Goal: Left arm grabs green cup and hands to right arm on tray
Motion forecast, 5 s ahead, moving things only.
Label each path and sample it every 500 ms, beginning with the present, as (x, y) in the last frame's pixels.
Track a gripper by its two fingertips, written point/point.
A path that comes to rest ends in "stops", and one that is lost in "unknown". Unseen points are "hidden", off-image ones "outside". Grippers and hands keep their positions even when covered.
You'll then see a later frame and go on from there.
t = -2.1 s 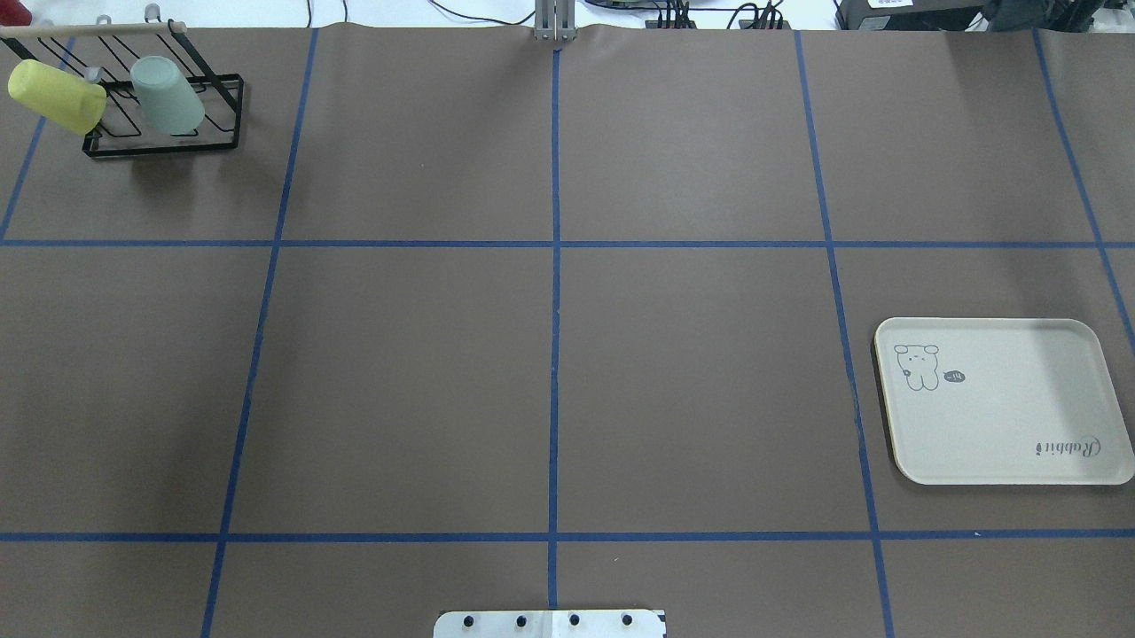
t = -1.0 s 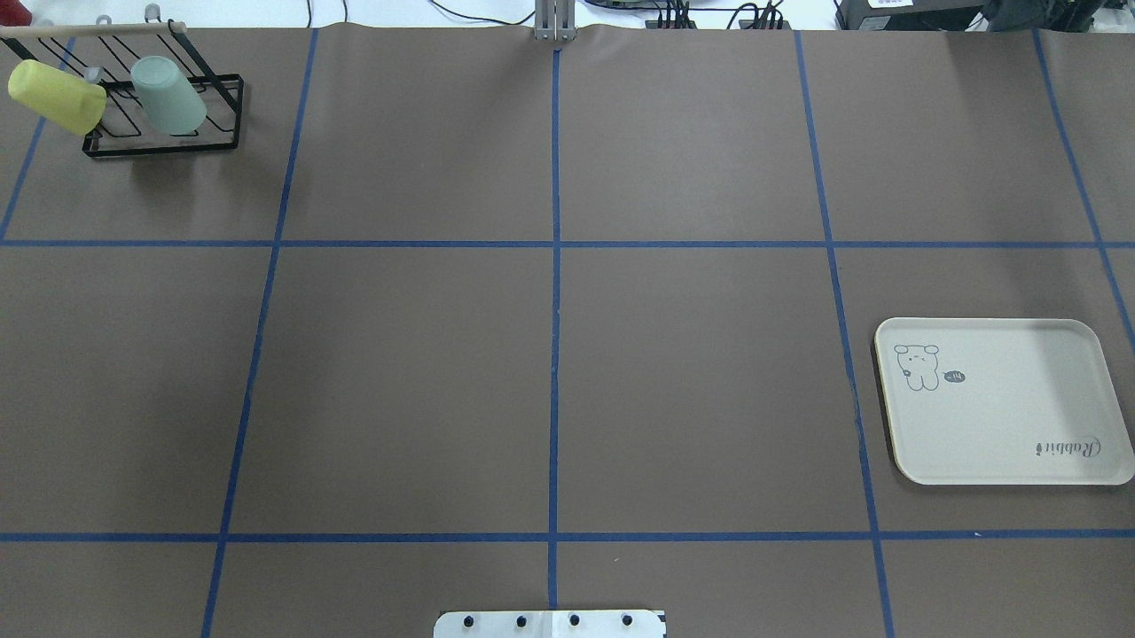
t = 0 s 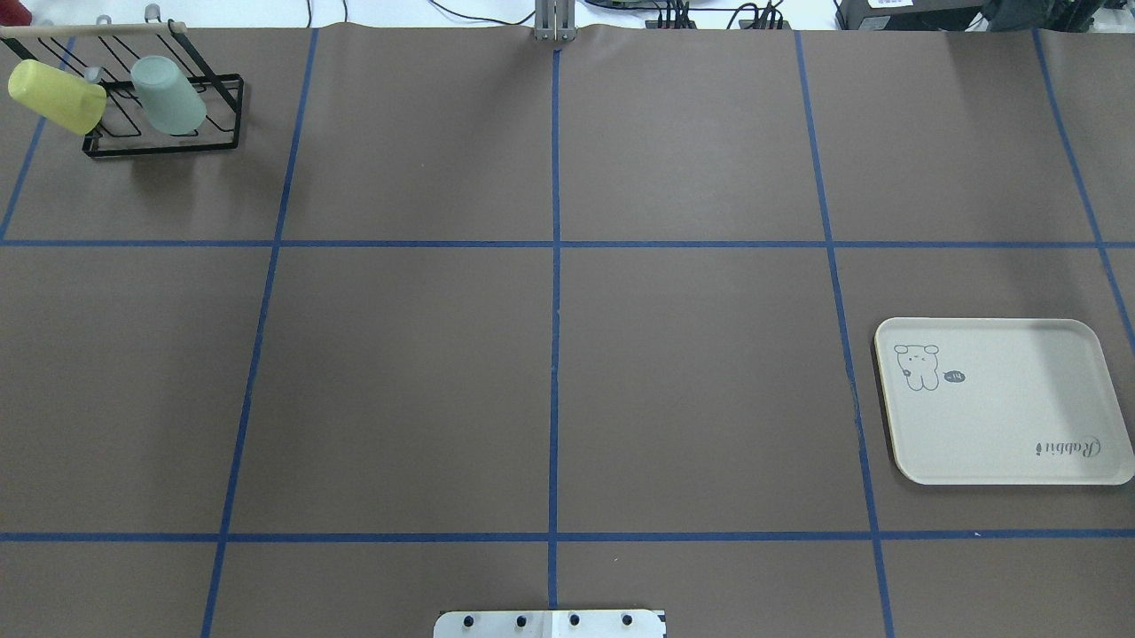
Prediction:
robot's left gripper: outside outside/(45, 74) (35, 88)/(113, 78) (85, 86)/(161, 77) (114, 66)/(186, 61) (127, 68)/(198, 64) (123, 71)/(195, 71) (119, 76)/(191, 76) (125, 82)/(196, 82) stops

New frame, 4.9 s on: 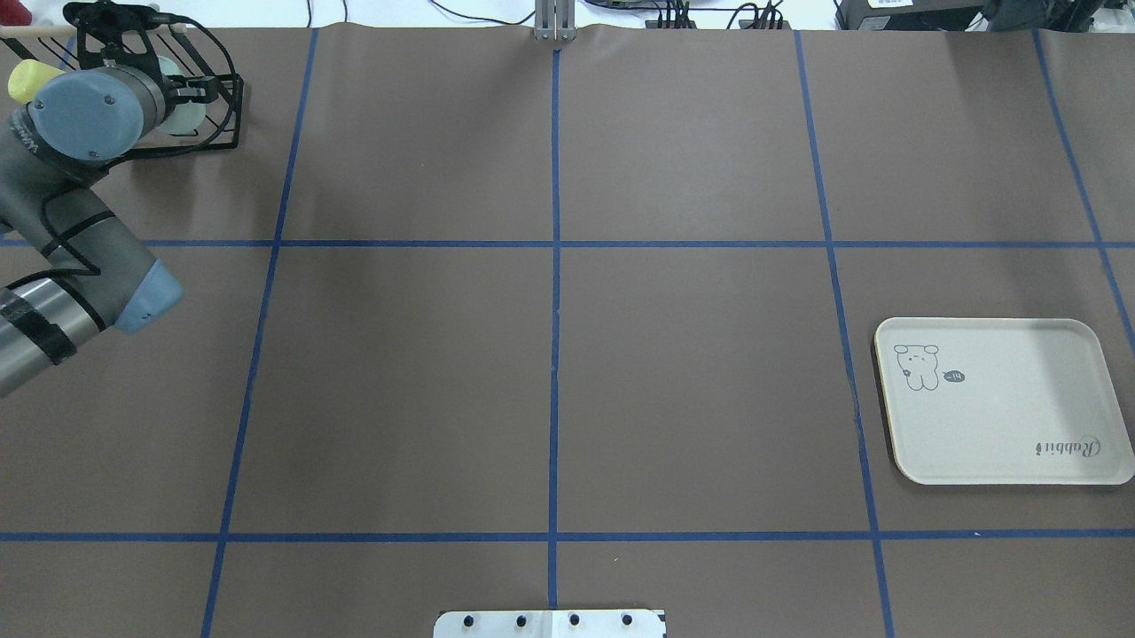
pale green cup: (168, 94) (167, 94) (161, 90) (156, 79) (156, 75) (156, 67) (135, 58) (114, 44) (99, 18) (111, 4) (183, 31)
robot's left gripper: (131, 83)/(197, 85) (129, 80)/(193, 83) (131, 74)/(184, 76) (124, 61)/(175, 63) (125, 55)/(177, 57) (126, 48)/(178, 49) (101, 36)/(155, 39) (79, 26)/(134, 29) outside outside (137, 9)/outside
robot's right gripper: outside outside outside outside outside outside outside outside outside outside (1096, 149)/outside

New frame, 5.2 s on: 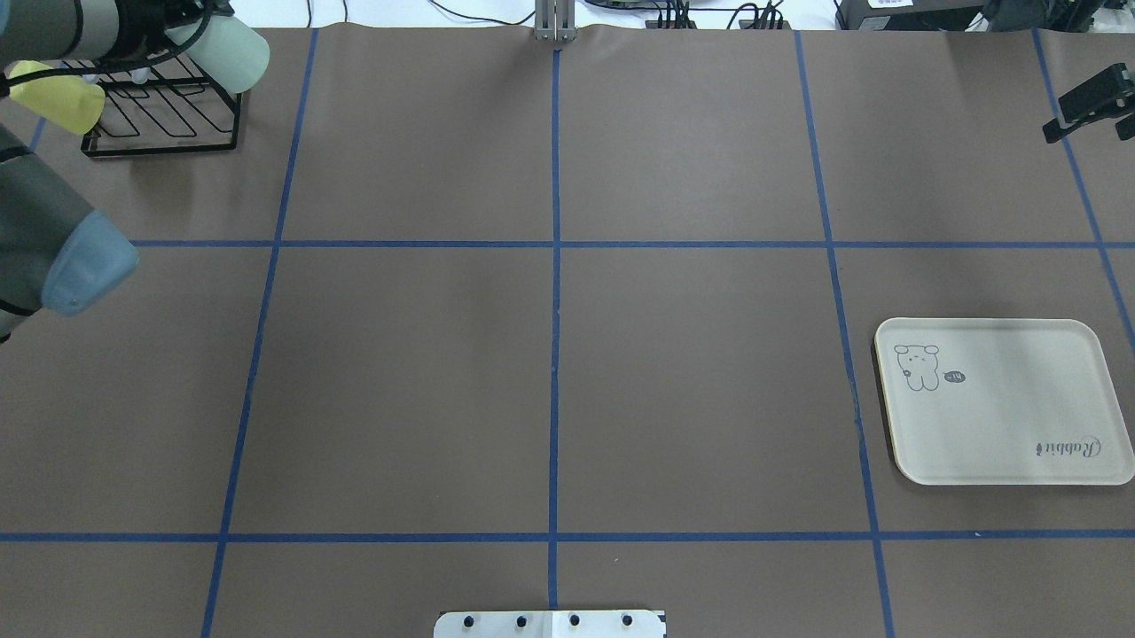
pale green cup: (222, 50) (311, 94) (397, 121) (433, 122) (470, 123) (501, 137) (524, 151) (533, 148) (540, 157) (551, 178) (558, 189)
robot's left gripper: (183, 37)/(226, 9) (275, 97)/(308, 59) (371, 132)/(391, 81) (420, 122)/(421, 58) (457, 135)/(448, 65) (491, 183)/(490, 111) (510, 185)/(510, 111) (518, 184)/(516, 109) (525, 194)/(524, 119) (536, 215)/(536, 142) (543, 223)/(542, 149)
robot's right gripper: (1043, 142)/(1110, 139) (916, 135)/(976, 142) (811, 109)/(863, 132) (709, 98)/(753, 138) (660, 118)/(694, 163) (642, 158)/(677, 197) (623, 194)/(659, 228) (607, 200)/(643, 232) (606, 200)/(640, 231) stops

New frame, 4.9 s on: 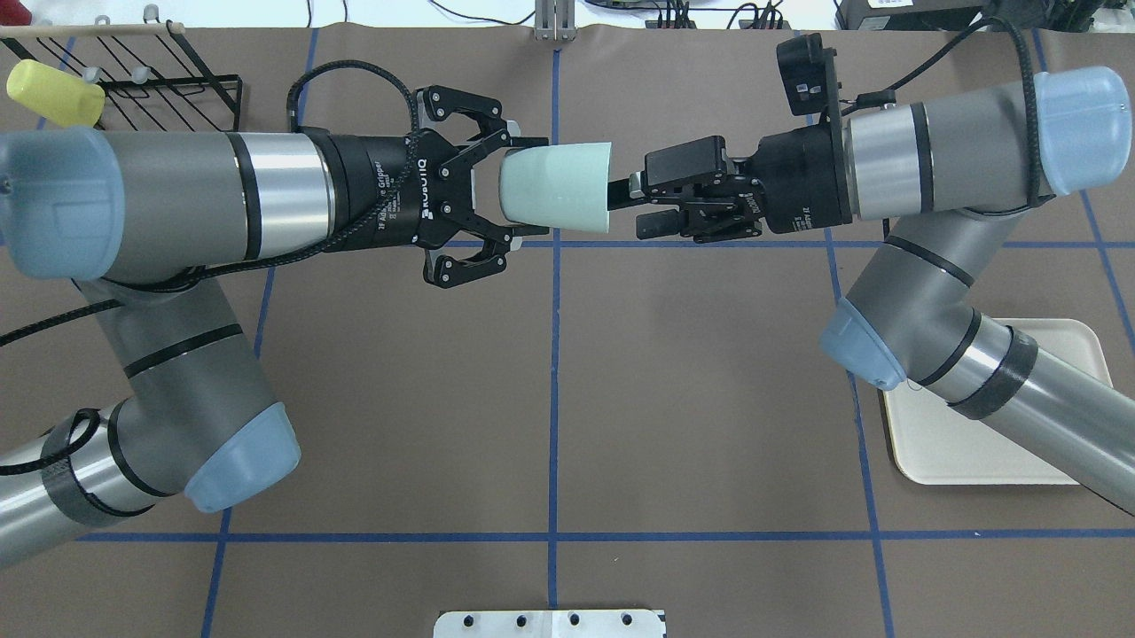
pale green cup: (557, 188) (565, 195) (573, 202) (582, 209) (580, 209) (580, 210) (578, 194) (584, 188) (619, 150) (708, 130) (806, 170)
robot's left gripper: (541, 222)/(541, 148) (549, 231)/(549, 157) (565, 244)/(566, 169) (566, 245)/(567, 171) (565, 245)/(566, 172) (565, 246)/(566, 173) (557, 261)/(559, 161) (555, 263)/(558, 160) (547, 262)/(552, 160) (522, 259)/(538, 164) (476, 263)/(507, 186)
robot's right gripper: (604, 200)/(635, 228) (600, 202)/(626, 225) (598, 202)/(622, 223) (600, 206)/(618, 222) (600, 208)/(614, 219) (601, 208)/(610, 216) (606, 211)/(607, 212) (609, 207)/(611, 208) (641, 168)/(642, 169) (730, 139)/(731, 140) (816, 143)/(817, 143)

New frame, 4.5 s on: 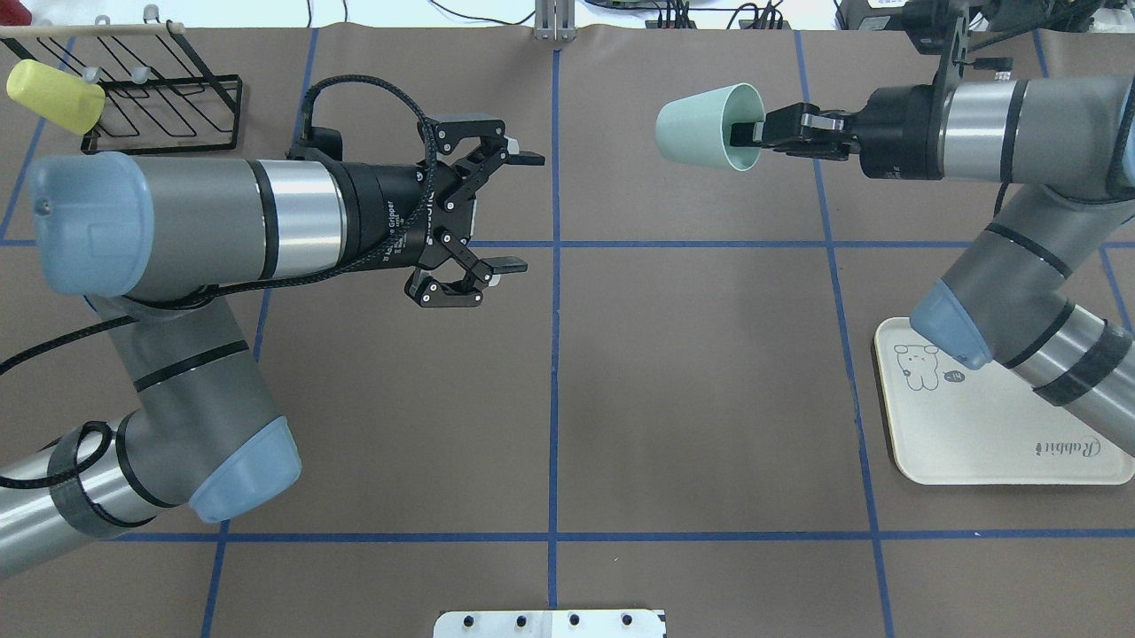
pale green cup: (711, 129) (809, 172) (907, 218) (981, 295) (996, 333) (1009, 354) (1010, 365) (1006, 375) stops
robot's left gripper: (520, 259)/(536, 165) (474, 262)/(506, 186) (396, 247)/(453, 191) (295, 210)/(368, 169) (243, 192)/(324, 161) (222, 196)/(304, 169) (216, 197)/(298, 170) (212, 194)/(294, 167) (166, 171)/(252, 150) (41, 136)/(136, 136) outside
robot's right gripper: (733, 139)/(734, 140) (819, 145)/(820, 144) (928, 216)/(930, 215) (1002, 290)/(1004, 289) (1011, 327)/(1013, 326) (1022, 350)/(1024, 349) (1026, 366)/(1029, 365) (1017, 372)/(1049, 357) (1045, 351)/(1097, 328) outside outside

